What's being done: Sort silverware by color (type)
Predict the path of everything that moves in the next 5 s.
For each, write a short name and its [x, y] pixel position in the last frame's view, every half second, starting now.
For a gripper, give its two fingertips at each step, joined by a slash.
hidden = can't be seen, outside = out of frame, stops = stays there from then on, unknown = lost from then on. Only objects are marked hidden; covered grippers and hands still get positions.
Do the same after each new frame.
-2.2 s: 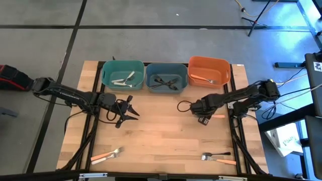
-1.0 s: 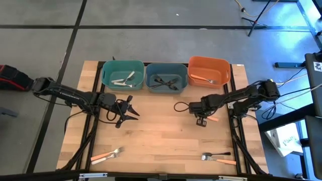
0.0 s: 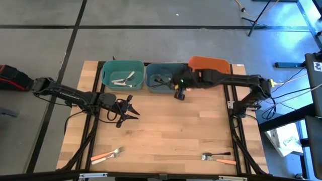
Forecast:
orange-handled fork: [178, 84] [171, 73] [170, 73] [170, 73] [170, 72] [171, 71] [187, 70] [200, 70] [204, 73] stops
robot's right gripper: [175, 83]/[175, 83] [168, 71]/[168, 71] [168, 73]/[168, 73] [168, 73]/[168, 73] [168, 73]/[168, 73] [168, 72]/[168, 72] [184, 70]/[184, 70] [198, 68]/[198, 68] [201, 71]/[201, 71] stops

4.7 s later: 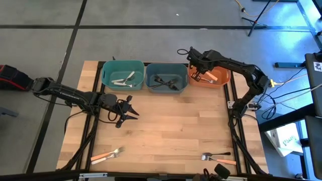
orange-handled fork: [107, 154] [107, 154] [107, 154] [107, 154] [107, 154] [107, 154] [107, 154] [107, 154] [107, 154] [107, 152] [108, 147]
robot's left gripper: [139, 116]/[138, 119] [139, 116]/[138, 119] [139, 116]/[138, 119] [140, 114]/[139, 117] [141, 112]/[140, 115] [131, 123]/[129, 128] [111, 141]/[110, 145] [106, 151]/[106, 154] [111, 151]/[110, 155] [111, 148]/[110, 152] [111, 142]/[111, 144]
robot's right gripper: [202, 70]/[202, 70] [203, 73]/[203, 73] [202, 75]/[203, 74] [197, 78]/[200, 74] [174, 104]/[176, 99] [167, 115]/[168, 110] stops

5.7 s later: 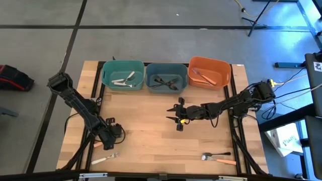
orange-handled fork: [109, 141] hidden hidden hidden [126, 109] [129, 108] [132, 108] [134, 107] [134, 107] hidden hidden
robot's left gripper: [116, 135]/[116, 138] [115, 136]/[115, 136] [121, 134]/[120, 134] [128, 122]/[128, 123] [133, 108]/[133, 108] [142, 108]/[142, 108] [142, 106]/[142, 107] [142, 106]/[142, 107] [142, 106]/[142, 107] [141, 110]/[141, 114] [141, 110]/[141, 114]
robot's right gripper: [166, 117]/[167, 111] [166, 117]/[167, 111] [166, 117]/[166, 112] [166, 117]/[166, 112] [165, 115]/[165, 110] [158, 114]/[159, 109] [145, 109]/[147, 104] [143, 107]/[145, 102] [142, 104]/[142, 104] [153, 98]/[153, 98] [185, 84]/[185, 84]

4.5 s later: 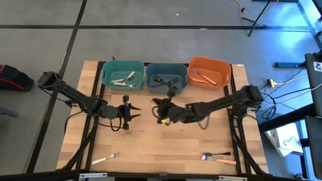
orange-handled fork: hidden hidden hidden [213, 76] [211, 75] [208, 73] [206, 74] [204, 76] stops
robot's left gripper: [141, 110]/[141, 114] [141, 110]/[141, 114] [141, 109]/[141, 114] [141, 109]/[141, 114] [141, 108]/[142, 112] [141, 108]/[142, 112] [141, 108]/[142, 112] [141, 108]/[142, 112] [141, 108]/[142, 112] [141, 108]/[142, 113] [134, 124]/[133, 129]
robot's right gripper: [153, 98]/[153, 98] [185, 84]/[185, 84] [203, 69]/[203, 69] [209, 69]/[209, 69] [206, 69]/[206, 69] [204, 66]/[204, 66] [204, 64]/[204, 64] [200, 69]/[200, 69] [198, 71]/[199, 70] [191, 75]/[195, 71] [171, 107]/[172, 102]

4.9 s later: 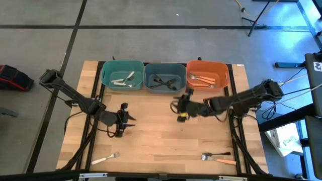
white-handled fork: [105, 158] [105, 158] [105, 158] [105, 158] [108, 155] [118, 144] [129, 133] [133, 129] stops
robot's left gripper: [136, 120]/[136, 125] [117, 144]/[115, 148] [103, 155]/[103, 158] [105, 156]/[105, 160] [113, 151]/[113, 153] [124, 143]/[124, 144] [137, 129]/[137, 130] [138, 127]/[138, 131] [137, 129]/[137, 130] [138, 130]/[138, 130] [138, 127]/[138, 127]
robot's right gripper: [172, 102]/[174, 97] [169, 113]/[171, 108] [168, 114]/[170, 109] [167, 119]/[168, 114] [166, 117]/[167, 112] [166, 118]/[167, 112] [166, 118]/[167, 112] [166, 119]/[167, 113] [166, 119]/[167, 114] [162, 114]/[164, 109] [156, 115]/[157, 110]

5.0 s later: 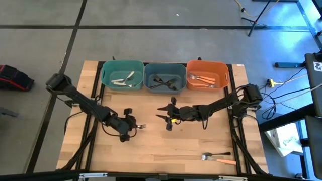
white-handled fork: [133, 126] [128, 117] [130, 103] [129, 106] [127, 109] [128, 109] [129, 109] [127, 111] [126, 112] hidden hidden
robot's left gripper: [138, 127]/[138, 127] [132, 117]/[132, 117] [129, 86]/[129, 86] [130, 90]/[130, 91] [125, 101]/[127, 103] [127, 102]/[128, 105] [128, 102]/[130, 104] [127, 103]/[128, 106] [127, 103]/[128, 106] [125, 104]/[127, 107] [124, 104]/[128, 109]

